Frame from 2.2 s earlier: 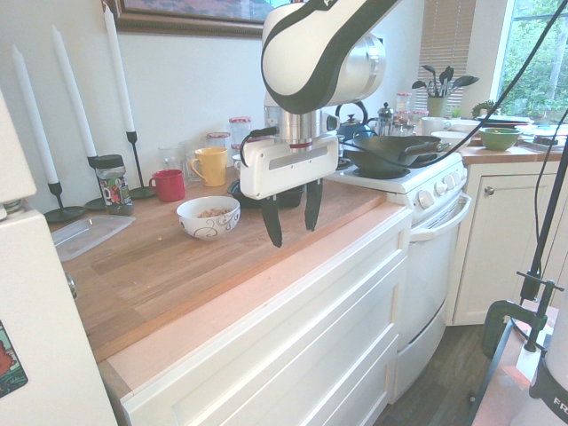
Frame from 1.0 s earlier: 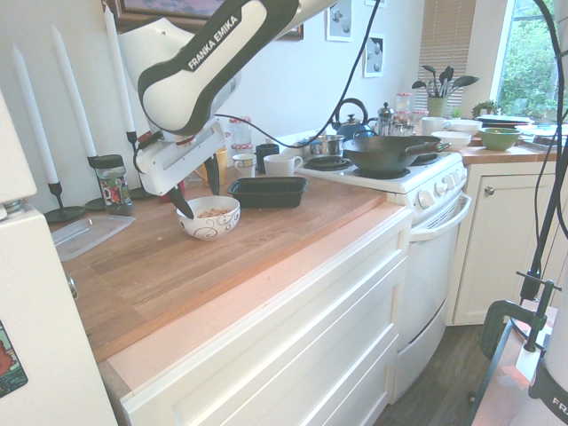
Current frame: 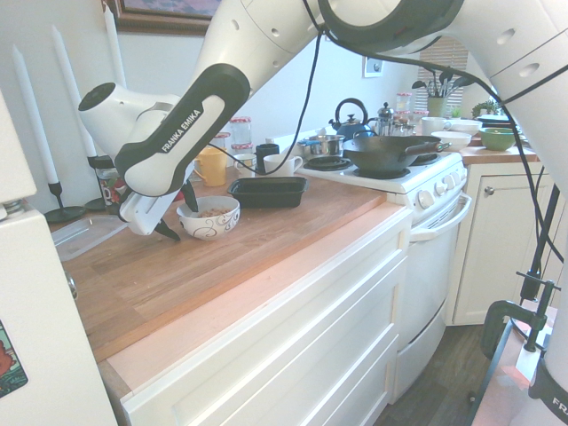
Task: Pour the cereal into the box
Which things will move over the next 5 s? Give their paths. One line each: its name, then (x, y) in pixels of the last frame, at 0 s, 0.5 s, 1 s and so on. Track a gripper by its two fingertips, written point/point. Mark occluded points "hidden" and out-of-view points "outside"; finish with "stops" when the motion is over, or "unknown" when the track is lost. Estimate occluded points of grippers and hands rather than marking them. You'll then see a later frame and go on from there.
white patterned bowl: (209, 217) (209, 217) (210, 215) (207, 205) (193, 177) (211, 150) (226, 142) (237, 143) (237, 152) (236, 161) (238, 163)
robot gripper: (179, 240)/(197, 213) (184, 237)/(195, 219) (190, 234)/(196, 218) (190, 224)/(195, 209) (170, 191)/(177, 178) (186, 158)/(196, 148) (199, 147)/(209, 139) (210, 144)/(220, 138) (211, 149)/(222, 144) (212, 153)/(224, 151) (215, 152)/(228, 151)

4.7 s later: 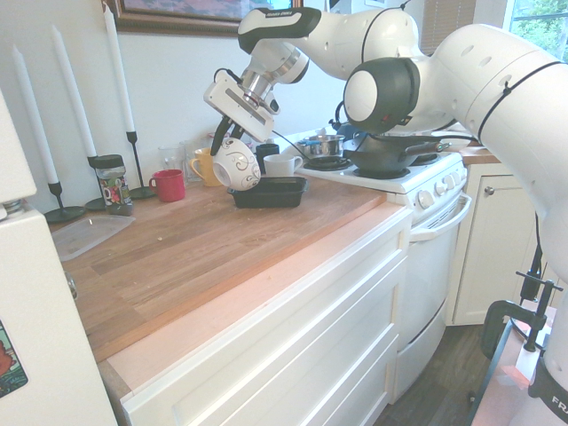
white patterned bowl: (236, 164) (239, 162) (241, 158) (243, 154) (244, 153) (243, 155) (242, 156) (242, 155) (233, 153) (219, 155) (212, 160)
cereal: hidden hidden (254, 181) (255, 185) (256, 189) (258, 191) stops
robot gripper: (212, 155)/(225, 154) (217, 150)/(230, 150) (220, 142)/(233, 143) (224, 134)/(237, 138) (226, 132)/(239, 137) (227, 133)/(239, 138) (227, 133)/(240, 139) (226, 133)/(239, 138) (210, 142)/(223, 140) (193, 158)/(205, 152) (186, 166)/(196, 158)

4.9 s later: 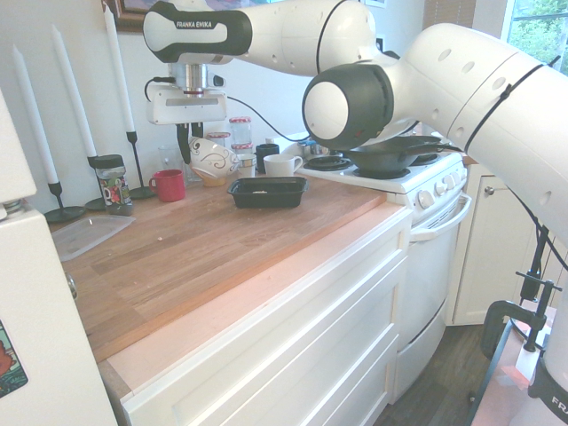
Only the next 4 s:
white patterned bowl: (214, 158) (203, 168) (188, 182) (183, 201) (182, 208) (180, 210) (178, 211) stops
robot gripper: (188, 164)/(198, 156) (176, 175)/(186, 165) (162, 191)/(171, 179) (158, 212)/(165, 199) (157, 220)/(164, 207) (157, 223)/(164, 210) (158, 226)/(163, 212) (157, 231)/(163, 214) (157, 237)/(167, 217)

